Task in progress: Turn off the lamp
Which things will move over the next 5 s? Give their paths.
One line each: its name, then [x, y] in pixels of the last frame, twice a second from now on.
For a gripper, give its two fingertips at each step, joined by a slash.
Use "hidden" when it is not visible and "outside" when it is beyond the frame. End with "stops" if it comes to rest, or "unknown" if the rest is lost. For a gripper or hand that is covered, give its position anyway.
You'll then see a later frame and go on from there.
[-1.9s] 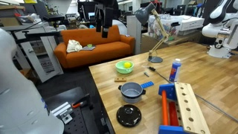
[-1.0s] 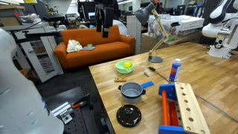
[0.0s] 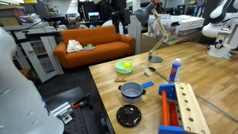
gripper: [126, 34]/[118, 33] [126, 34]/[118, 34] [136, 38]/[128, 37] [142, 40]/[135, 38] [142, 40]/[135, 38] [147, 39]/[139, 37] [153, 44]/[145, 42] [155, 44]/[147, 43] [155, 45]/[147, 43] [158, 49]/[151, 47] [157, 55]/[155, 54]

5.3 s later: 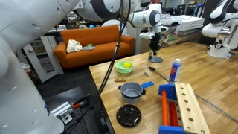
gripper: [155, 55]/[155, 55] [155, 59]/[155, 59] [154, 63]/[154, 63] [155, 64]/[155, 64] [156, 62]/[155, 62] [156, 62]/[155, 62] [155, 64]/[155, 64] [155, 65]/[155, 65] [153, 68]/[153, 68] stops

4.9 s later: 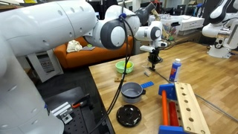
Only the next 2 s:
gripper: [153, 68]/[153, 68] [156, 62]/[156, 62] [156, 51]/[155, 51] [159, 46]/[159, 46] [160, 45]/[160, 45]

